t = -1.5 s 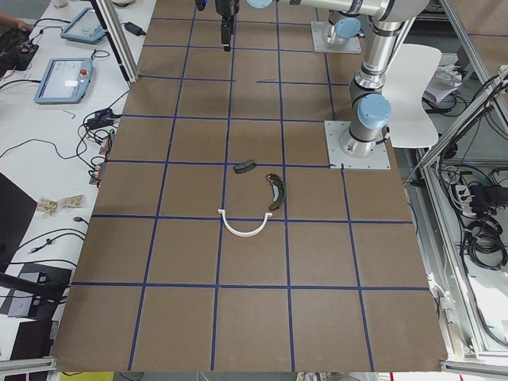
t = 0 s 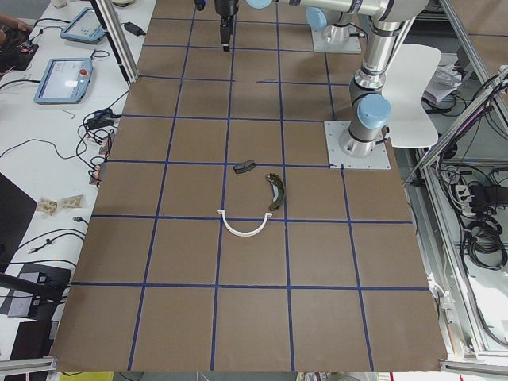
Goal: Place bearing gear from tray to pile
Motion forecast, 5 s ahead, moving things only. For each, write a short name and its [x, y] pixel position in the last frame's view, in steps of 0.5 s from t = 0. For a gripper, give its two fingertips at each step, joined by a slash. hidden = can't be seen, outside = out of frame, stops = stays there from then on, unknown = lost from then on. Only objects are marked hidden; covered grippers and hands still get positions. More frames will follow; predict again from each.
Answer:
robot's right gripper: outside outside outside outside outside outside outside outside [239, 39]/[240, 36] [236, 73]/[238, 70] [234, 69]/[239, 61]

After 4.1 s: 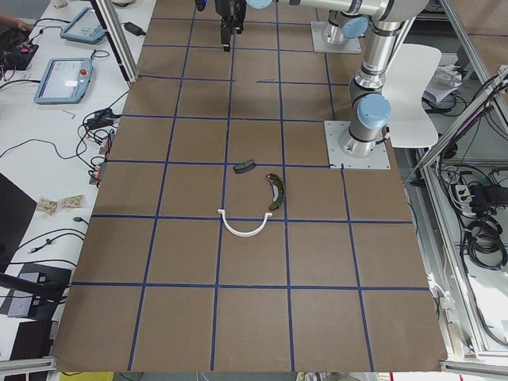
small black bearing gear: hidden hidden hidden [233, 83] [233, 83] [233, 83] [233, 83] [233, 83] [232, 88] [230, 95] [231, 122]
robot's left gripper: [228, 51]/[231, 35] [227, 51]/[231, 35] [229, 52]/[232, 36] [220, 58]/[222, 43] [219, 69]/[221, 56] [228, 81]/[230, 68] [232, 85]/[233, 73] [233, 87]/[234, 79] [234, 88]/[234, 84] [230, 93]/[231, 89] [234, 124]/[235, 120]
robot's right gripper: [237, 48]/[239, 45] [236, 74]/[238, 71] [234, 63]/[239, 54] [237, 12]/[241, 0] outside outside outside outside outside outside outside

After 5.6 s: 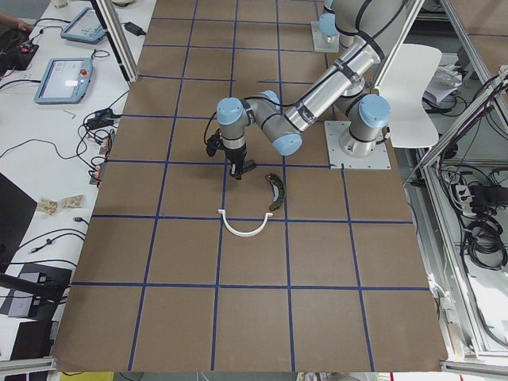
small black bearing gear: [238, 177] [238, 184] [239, 190] [239, 197] stops
robot's left gripper: [239, 181]/[241, 177] [245, 199]/[246, 194] [242, 197]/[243, 192] [237, 196]/[239, 181] [232, 179]/[232, 160] [231, 146]/[229, 129] [233, 110]/[233, 95] [232, 88]/[233, 74] [237, 83]/[236, 70] [236, 87]/[235, 75] [236, 86]/[236, 79]
robot's right gripper: outside [246, 16]/[247, 14] [237, 63]/[239, 61] [236, 79]/[238, 76] [227, 58]/[234, 48] [236, 6]/outside outside outside outside outside outside

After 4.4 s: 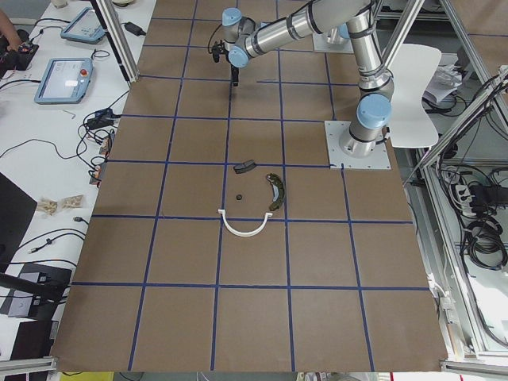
small black bearing gear: [236, 83] [235, 82] [235, 83] [232, 99] [230, 115] [231, 139] [235, 169] [238, 185] [238, 187] stops
robot's left gripper: [236, 86]/[235, 73] [236, 87]/[236, 78] [235, 83]/[234, 79] [225, 86]/[224, 82] [228, 117]/[227, 113] [236, 162]/[236, 158] [240, 181]/[240, 177] [238, 187]/[238, 182] [239, 192]/[239, 187] [235, 194]/[235, 181] [223, 155]/[225, 142]

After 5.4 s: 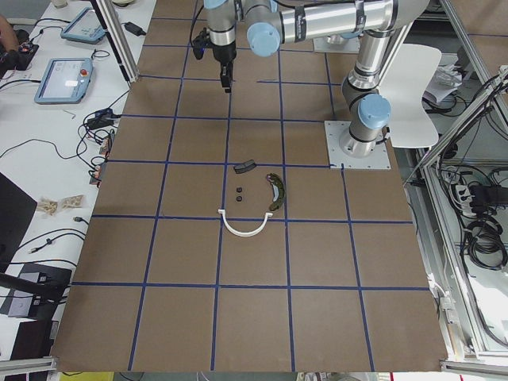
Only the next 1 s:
robot's left gripper: [229, 92]/[230, 81] [244, 57]/[245, 46] [241, 57]/[242, 44]

